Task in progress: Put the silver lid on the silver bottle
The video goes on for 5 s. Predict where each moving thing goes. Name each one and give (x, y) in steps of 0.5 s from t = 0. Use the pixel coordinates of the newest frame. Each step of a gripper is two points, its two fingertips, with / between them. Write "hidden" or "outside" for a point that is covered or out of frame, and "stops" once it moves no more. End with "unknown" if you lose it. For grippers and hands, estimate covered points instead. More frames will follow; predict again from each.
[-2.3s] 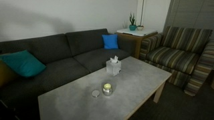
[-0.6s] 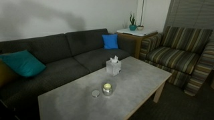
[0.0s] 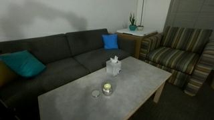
gripper: outside outside (124, 18)/(105, 18) (124, 22)/(106, 21) (120, 27)/(104, 26) (115, 39)/(102, 36) (112, 37)/(98, 35) (104, 43)/(93, 39) (104, 44)/(93, 39) (99, 56)/(91, 50) (98, 60)/(90, 54)

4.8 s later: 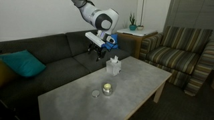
gripper: (98, 61)/(90, 55) (98, 60)/(90, 54) (99, 62)/(91, 56) (98, 69)/(91, 62) (99, 76)/(93, 69) (100, 78)/(94, 71) (99, 81)/(94, 74) (99, 88)/(94, 82) (102, 90)/(96, 84) (102, 90)/(96, 84) (99, 91)/(93, 85)

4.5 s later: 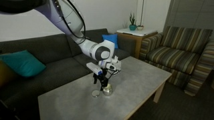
gripper: (102, 90)/(96, 84) (99, 92)/(92, 85) (98, 92)/(92, 86) (100, 92)/(92, 87) (99, 92)/(91, 88) (93, 95)/(84, 90) (94, 94)/(84, 90) (98, 94)/(91, 90) (99, 97)/(93, 93) (104, 97)/(96, 92) (104, 96)/(96, 90)

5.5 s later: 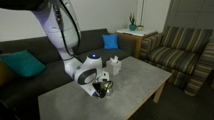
gripper: (101, 96)/(93, 90) (103, 95)/(97, 88) (104, 96)/(97, 90) (104, 96)/(98, 90) (106, 96)/(99, 89) (105, 96)/(98, 90) (106, 96)/(99, 90) (106, 96)/(99, 90) (105, 96)/(97, 90) (95, 99)/(87, 92) (94, 99)/(86, 92)

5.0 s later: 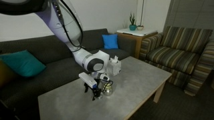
gripper: (94, 99)/(86, 92) (95, 97)/(88, 91) (89, 99)/(83, 93) (97, 102)/(91, 95) (103, 97)/(96, 91) (104, 96)/(96, 90) (103, 96)/(97, 90) (102, 98)/(95, 91) (102, 97)/(98, 92) (100, 94)/(98, 92) (99, 94)/(98, 93)

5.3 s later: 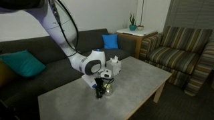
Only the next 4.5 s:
round silver lid: (99, 96) (94, 96) (93, 96) (93, 94) (93, 93) (94, 94) (93, 96) stops
gripper: (101, 96)/(98, 93) (100, 99)/(93, 93) (100, 99)/(93, 93) (99, 96)/(92, 90) (99, 95)/(93, 90) (98, 95)/(93, 90) (96, 97)/(91, 92) (98, 98)/(92, 93) (99, 92)/(90, 88) (101, 92)/(93, 85)

